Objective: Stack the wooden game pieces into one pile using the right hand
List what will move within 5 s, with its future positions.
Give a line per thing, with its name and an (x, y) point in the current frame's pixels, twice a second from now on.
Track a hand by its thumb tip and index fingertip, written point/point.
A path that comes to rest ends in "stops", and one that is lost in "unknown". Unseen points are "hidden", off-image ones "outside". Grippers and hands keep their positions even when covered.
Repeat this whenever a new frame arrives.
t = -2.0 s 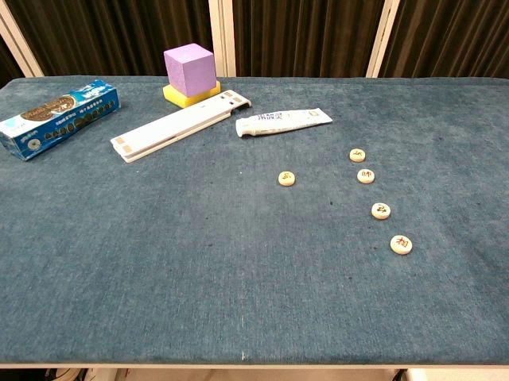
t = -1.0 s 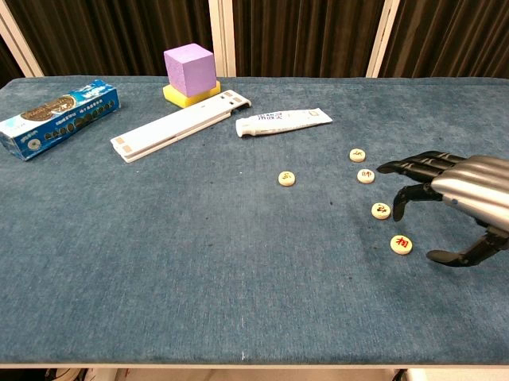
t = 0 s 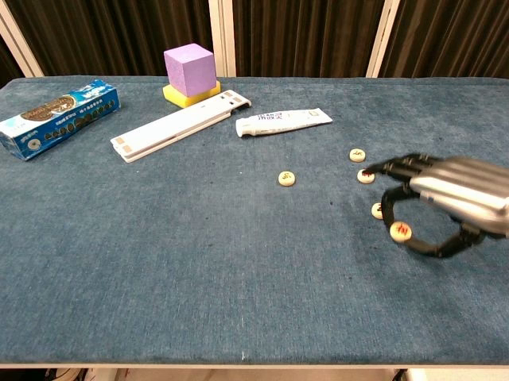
round wooden chess piece with red 相 character: (400, 232) (387, 197) (384, 202) (383, 207) stops
round wooden chess piece with red 帅 character: (366, 176) (366, 176) (366, 176) (366, 176) (366, 176) (366, 176) (366, 176) (370, 164) (395, 198) (389, 198) (385, 200)
five-fingered robot hand: (408, 242)/(390, 225) (393, 207)/(376, 190) (391, 211)/(375, 196) (390, 207)/(372, 189) (382, 185)/(362, 162) (374, 183)/(357, 164) (370, 183)/(360, 169) (375, 171)/(363, 155) (402, 208)/(387, 190) (396, 207)/(380, 190) (394, 199)/(376, 182)

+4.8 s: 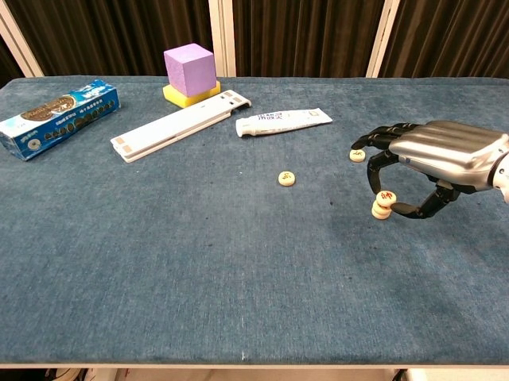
round wooden chess piece with black character: (357, 156) (357, 156) (357, 156) (357, 156) (358, 154) (369, 151) (389, 166) (392, 193) (388, 194) stops
five-fingered robot hand: (394, 207)/(377, 191) (394, 187)/(374, 167) (382, 163)/(364, 139) (365, 163)/(353, 145) (361, 163)/(352, 147) (373, 160)/(362, 144) (395, 175)/(380, 159) (398, 204)/(382, 187) (395, 204)/(378, 187) (396, 193)/(375, 173) (368, 173)/(342, 146)

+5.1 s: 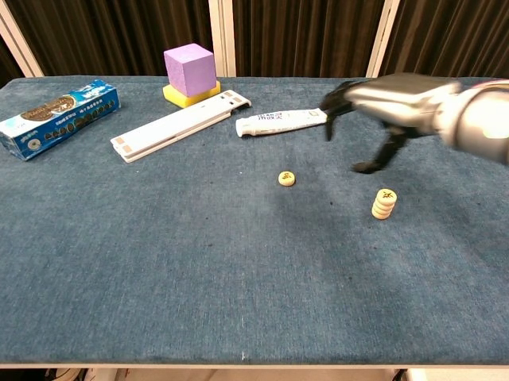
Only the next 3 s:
round wooden chess piece with black character: (286, 179) (286, 179) (286, 179) (295, 166) (369, 170) (396, 184) (394, 189)
five-fingered robot hand: (355, 167)/(328, 139) (299, 186)/(284, 166) (291, 187)/(280, 172) (299, 174)/(288, 160) (376, 180)/(359, 163) (402, 193)/(386, 176) (399, 198)/(384, 183)

